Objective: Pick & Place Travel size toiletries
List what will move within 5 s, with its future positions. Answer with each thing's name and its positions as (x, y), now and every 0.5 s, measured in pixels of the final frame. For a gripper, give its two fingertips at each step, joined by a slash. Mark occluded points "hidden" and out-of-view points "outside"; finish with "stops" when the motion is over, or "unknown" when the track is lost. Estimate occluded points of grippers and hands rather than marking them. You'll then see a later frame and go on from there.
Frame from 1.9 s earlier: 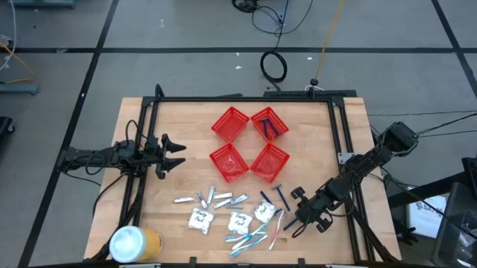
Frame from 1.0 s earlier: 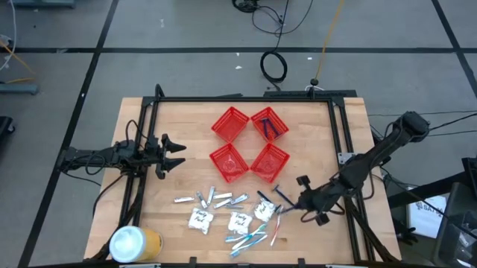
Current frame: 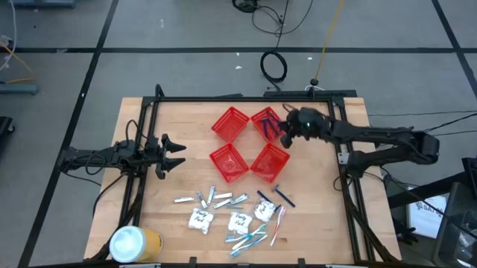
dark blue razor: (276, 120) (272, 119) (267, 129) stops
dark blue razor: (284, 196) (284, 196) (284, 196) (284, 196) (284, 196) (284, 196) (283, 195) (282, 195) (285, 191) (281, 186) (273, 173)
robot's right gripper: (278, 124)/(279, 124) (275, 124)/(276, 124) (273, 128)/(274, 125) (271, 142)/(272, 137) (284, 196)/(285, 185) (289, 207)/(291, 198) (293, 196)/(295, 192) (294, 195)/(294, 194) (292, 193)/(292, 192) (289, 189)/(289, 188) (279, 179)/(279, 178)

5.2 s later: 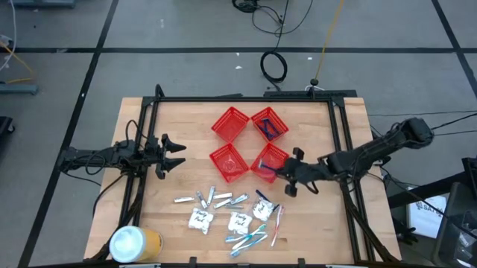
dark blue razor: (270, 168) (269, 145) (272, 124) (271, 124) (269, 126) stops
robot's right gripper: (276, 171)/(276, 171) (271, 142)/(271, 141) (276, 127)/(276, 126) (275, 128)/(276, 126) (274, 128)/(276, 125) (265, 154)/(265, 149) (272, 204)/(270, 194) (276, 214)/(274, 205) (278, 208)/(278, 201) (270, 208)/(269, 201) (280, 214)/(279, 207)

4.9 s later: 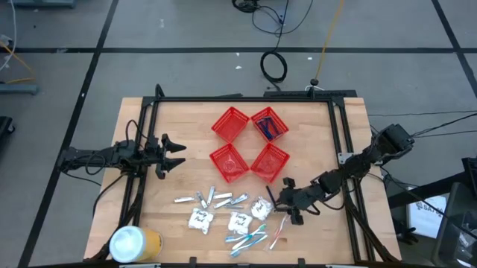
dark blue razor: (272, 198) (272, 198) (272, 198) (280, 197) (283, 197) (286, 197) (288, 197) (288, 197) (288, 197) (287, 197) (284, 200)
robot's right gripper: (277, 211)/(276, 204) (282, 212)/(281, 206) (275, 214)/(274, 210) (282, 212)/(282, 209) (288, 208)/(288, 207) (291, 220)/(290, 212) (301, 209)/(302, 203) (293, 198)/(295, 194) (283, 197)/(285, 190) (293, 200)/(294, 194) (294, 198)/(293, 194)

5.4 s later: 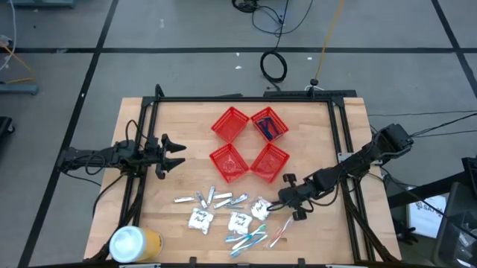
dark blue razor: (282, 202) (285, 188) (284, 155) (277, 121) (272, 124) stops
robot's right gripper: (293, 196)/(293, 196) (289, 194)/(288, 193) (274, 155)/(274, 154) (271, 121)/(272, 121) (269, 121)/(270, 119) (266, 121)/(269, 117) (268, 145)/(267, 140) (281, 194)/(277, 189) (293, 216)/(289, 211) (302, 245)/(297, 241) (287, 229)/(282, 219)

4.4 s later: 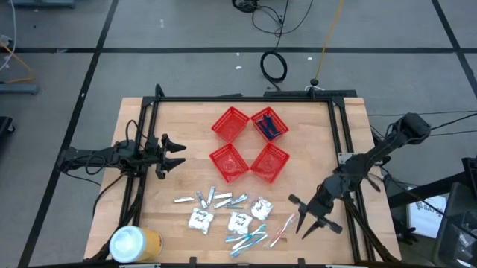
wrapped pink toothbrush: (282, 231) (282, 231) (281, 231) (279, 226) (277, 221) (274, 207) (269, 166) (269, 159) (270, 161) stops
robot's right gripper: (303, 239)/(297, 235) (286, 230)/(281, 221) (290, 225)/(286, 217) (291, 220)/(289, 215) (291, 219)/(290, 217) (285, 196)/(283, 194) (280, 159)/(279, 156) (282, 153)/(281, 150) (282, 158)/(281, 153) (284, 159)/(282, 153) (278, 164)/(277, 158)

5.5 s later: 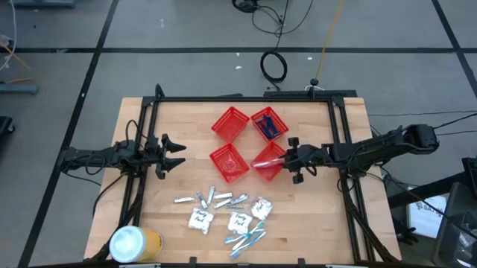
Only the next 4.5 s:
robot's right gripper: (278, 163)/(277, 158) (271, 169)/(271, 165) (273, 213)/(268, 204) (262, 234)/(257, 226) (262, 229)/(258, 223) (260, 227)/(259, 225) (259, 226)/(259, 226) (258, 227)/(257, 226) (255, 234)/(250, 225) (256, 225)/(253, 220)

